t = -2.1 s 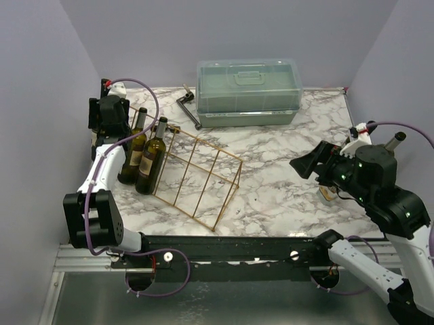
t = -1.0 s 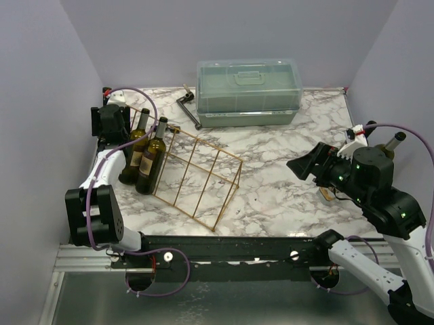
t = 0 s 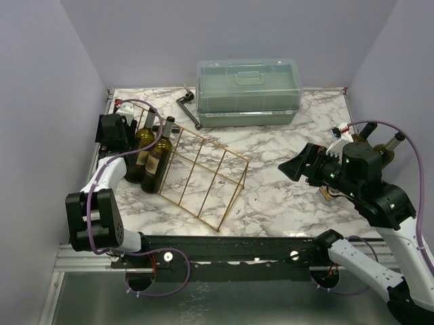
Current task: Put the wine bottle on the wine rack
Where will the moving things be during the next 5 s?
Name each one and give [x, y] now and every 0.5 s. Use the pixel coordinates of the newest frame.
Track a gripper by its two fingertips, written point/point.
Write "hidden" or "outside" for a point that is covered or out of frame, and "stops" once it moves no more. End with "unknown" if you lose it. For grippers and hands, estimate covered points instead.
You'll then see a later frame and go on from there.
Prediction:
green wine bottle with black neck and cream label: [111, 140] [115, 140] [116, 141] [115, 140] [117, 140] [124, 138] stops
robot's left gripper: [104, 130]/[123, 133] [108, 127]/[128, 130] [112, 128]/[132, 131] [112, 128]/[131, 130] [109, 125]/[133, 129] [111, 119]/[136, 124] [115, 101]/[143, 105] [150, 91]/[171, 92] [198, 108]/[218, 115] [202, 110]/[222, 118] [202, 109]/[223, 119]
robot's right gripper: [280, 166]/[299, 169] [278, 165]/[297, 168] [276, 166]/[295, 169] [275, 166]/[293, 168] [274, 167]/[293, 170] [273, 168]/[290, 171] [275, 163]/[294, 166] [296, 155]/[320, 159] [334, 144]/[364, 156] [347, 152]/[373, 169] [341, 157]/[364, 174]

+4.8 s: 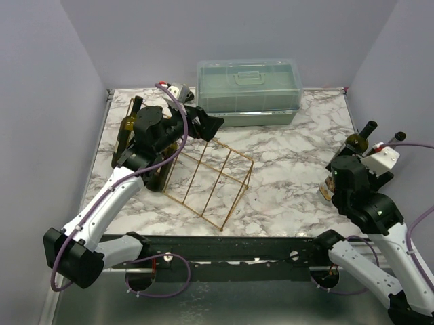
clear square glass bottle: [338, 180] [338, 180] hidden hidden [316, 175] [303, 183] [299, 197] [300, 204] [295, 206] [271, 191] [218, 166]
robot's left gripper: [203, 110]/[224, 119] [202, 108]/[224, 119] [203, 109]/[224, 120] [204, 109]/[225, 121] [211, 113]/[231, 124] [232, 127]/[248, 140] [277, 170]/[293, 187] [296, 185]/[314, 205] [300, 190]/[314, 206] [269, 183]/[284, 198] [207, 156]/[226, 169]
robot's right gripper: [343, 157]/[367, 174] [342, 158]/[364, 175] [341, 157]/[359, 173] [349, 161]/[356, 167] [331, 157]/[338, 160] [314, 156]/[321, 158] [312, 171]/[319, 171] [310, 177]/[316, 177] [308, 178]/[316, 177] [314, 175]/[336, 170] [311, 174]/[334, 172]

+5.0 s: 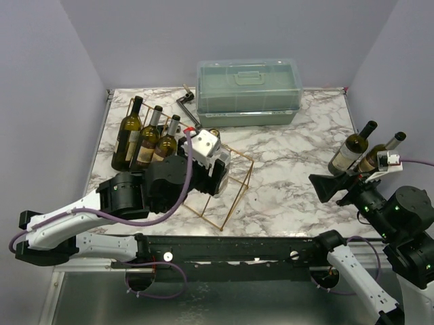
clear square glass bottle: [217, 166] [175, 150] [175, 162] [175, 173] [175, 175] [182, 167] [182, 173] stops
robot's left gripper: [206, 156]/[226, 169] [160, 142]/[180, 150] [168, 152]/[186, 160] [172, 162]/[188, 170] [172, 162]/[188, 170] [175, 154]/[193, 160] [177, 159]/[194, 165] [177, 159]/[194, 165] [174, 155]/[195, 162] [177, 126]/[203, 133] [194, 118]/[218, 129]
robot's right gripper: [311, 174]/[334, 172] [308, 174]/[330, 173] [305, 174]/[326, 173] [302, 174]/[324, 174] [300, 175]/[321, 176] [299, 176]/[321, 177] [298, 176]/[320, 177] [296, 176]/[317, 177] [296, 174]/[317, 176] [295, 174]/[315, 176] [292, 172]/[312, 175]

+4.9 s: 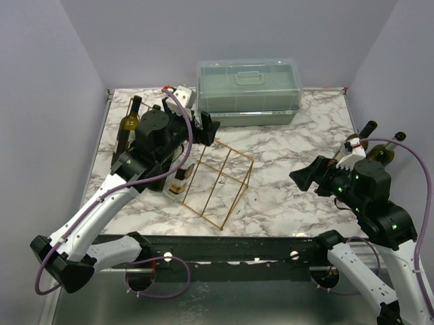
green wine bottle with black neck and white label: [351, 151] [351, 151] [351, 151] [351, 151] [351, 151] [351, 151] [351, 151] [346, 149] [328, 141] [303, 127] [284, 118]
robot's left gripper: [195, 111]/[219, 122] [197, 117]/[220, 127] [209, 123]/[229, 134] [210, 124]/[230, 134] [210, 123]/[230, 134] [210, 123]/[230, 134] [210, 123]/[230, 134] [210, 124]/[230, 135] [210, 124]/[230, 135] [208, 123]/[229, 134] [202, 119]/[224, 130]
robot's right gripper: [291, 173]/[311, 176] [298, 151]/[322, 157] [310, 132]/[338, 137] [347, 116]/[374, 131] [366, 114]/[390, 132] [363, 121]/[382, 135] [358, 123]/[373, 133] [358, 128]/[365, 132] [347, 124]/[354, 128] [328, 112]/[333, 117] [315, 98]/[317, 102]

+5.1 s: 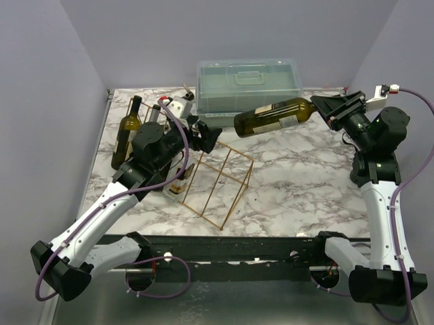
green wine bottle with black neck and white label: [281, 116] [268, 124] [233, 147] [215, 164] [206, 179] [203, 181] stops
robot's left gripper: [199, 117]/[221, 128] [188, 114]/[211, 124] [185, 114]/[209, 123] [181, 113]/[205, 121] [165, 112]/[192, 115] stops
robot's right gripper: [313, 98]/[315, 102] [297, 103]/[299, 106] [256, 120]/[259, 123] [227, 137]/[232, 137] [209, 154]/[215, 153] [204, 158]/[210, 157] [203, 156]/[210, 155] [206, 154]/[213, 154] [206, 154]/[218, 155] [205, 153]/[220, 154] [215, 150]/[230, 150]

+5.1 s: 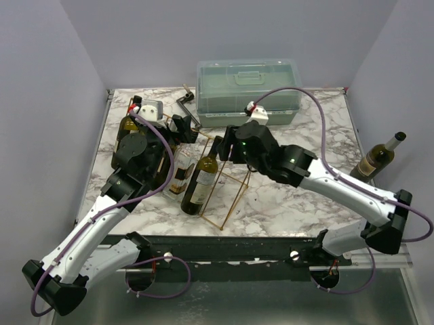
olive wine bottle with silver neck and brown label: [375, 160] [375, 160] [375, 160] [375, 160] [375, 160] [375, 160] [372, 157] [365, 151] [333, 130] [302, 123] [285, 135]
robot's left gripper: [163, 112]/[189, 115] [163, 112]/[189, 115] [164, 113]/[191, 115] [165, 114]/[192, 116] [166, 114]/[192, 117] [168, 115]/[193, 117] [174, 117]/[200, 120] stops
robot's right gripper: [218, 148]/[234, 148] [277, 128]/[302, 133] [315, 128]/[342, 140] [345, 135]/[367, 152] [374, 133]/[395, 152] [381, 132]/[401, 150] [384, 124]/[402, 140] [387, 130]/[395, 137] [371, 117]/[378, 122] [358, 96]/[361, 100] [326, 97]/[327, 99]

